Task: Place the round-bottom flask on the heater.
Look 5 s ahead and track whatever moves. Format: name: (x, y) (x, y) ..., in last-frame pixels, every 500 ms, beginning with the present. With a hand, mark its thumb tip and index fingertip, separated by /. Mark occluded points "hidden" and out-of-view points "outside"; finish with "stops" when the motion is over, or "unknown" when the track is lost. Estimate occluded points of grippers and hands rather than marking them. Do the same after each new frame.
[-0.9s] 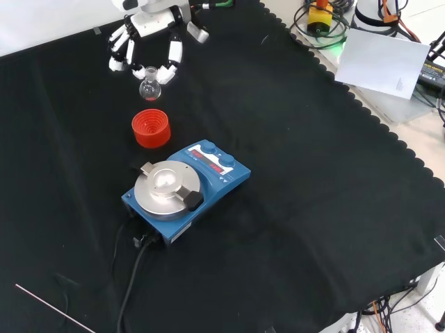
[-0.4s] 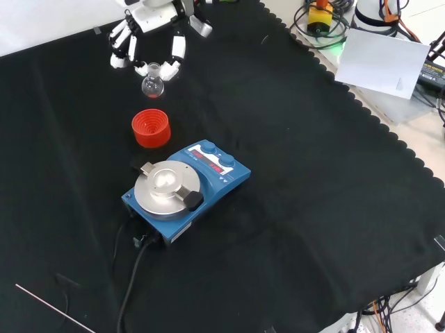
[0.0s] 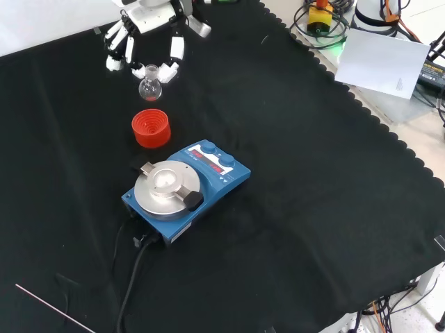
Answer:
round-bottom glass flask: (150, 85) (151, 97) (156, 118) (159, 137) (162, 152) (164, 160) (165, 165) (165, 168) (164, 171) (163, 174) (163, 174)
five-fingered robot hand: (160, 77)/(143, 75) (161, 89)/(143, 88) (166, 108)/(149, 110) (169, 127)/(151, 131) (172, 141)/(155, 147) (174, 148)/(156, 155) (174, 153)/(156, 160) (173, 156)/(156, 163) (172, 158)/(154, 166) (169, 160)/(151, 169) (169, 158)/(144, 169)

